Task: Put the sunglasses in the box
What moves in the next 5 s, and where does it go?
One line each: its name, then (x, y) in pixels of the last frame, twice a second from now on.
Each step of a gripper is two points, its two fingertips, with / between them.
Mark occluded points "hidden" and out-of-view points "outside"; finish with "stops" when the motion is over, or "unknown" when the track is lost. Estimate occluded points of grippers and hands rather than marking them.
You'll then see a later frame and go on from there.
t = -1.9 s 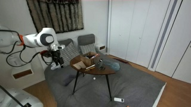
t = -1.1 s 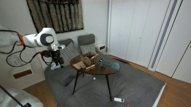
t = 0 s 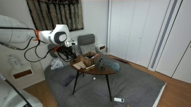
gripper: (75, 62)/(69, 59) (89, 57)/(82, 56) (96, 56)/(90, 55) (97, 56)/(91, 54) (97, 56)/(91, 54) (101, 56)/(95, 54) (102, 57)/(96, 55) (103, 58)/(97, 56) (103, 59)/(98, 57) (103, 59)/(99, 57) (103, 58)/(100, 57)

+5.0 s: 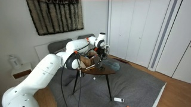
black sunglasses: (100, 63) (100, 63) (100, 63) (100, 63) (100, 62) (100, 60) (100, 57) (99, 54) (95, 53) (90, 53) (88, 53)
gripper: (103, 58)/(100, 57) (103, 59)/(101, 58) (102, 59)/(101, 58) (102, 58)/(102, 58) (102, 57)/(102, 57) (102, 56)/(102, 56) (103, 52)/(102, 52) (102, 49)/(101, 49) (98, 48)/(97, 48) (94, 48)/(93, 48) (92, 49)/(92, 49)

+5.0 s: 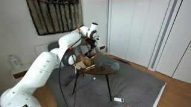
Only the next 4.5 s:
black sunglasses: (88, 53) (88, 55) (88, 56) (89, 57) stops
gripper: (92, 49)/(92, 49) (93, 51)/(93, 51) (95, 53)/(95, 52) (95, 53)/(95, 53) (95, 54)/(96, 53) (96, 53)/(96, 50) (96, 52)/(95, 48) (95, 49)/(92, 45) (95, 49)/(90, 47) (98, 49)/(92, 48)

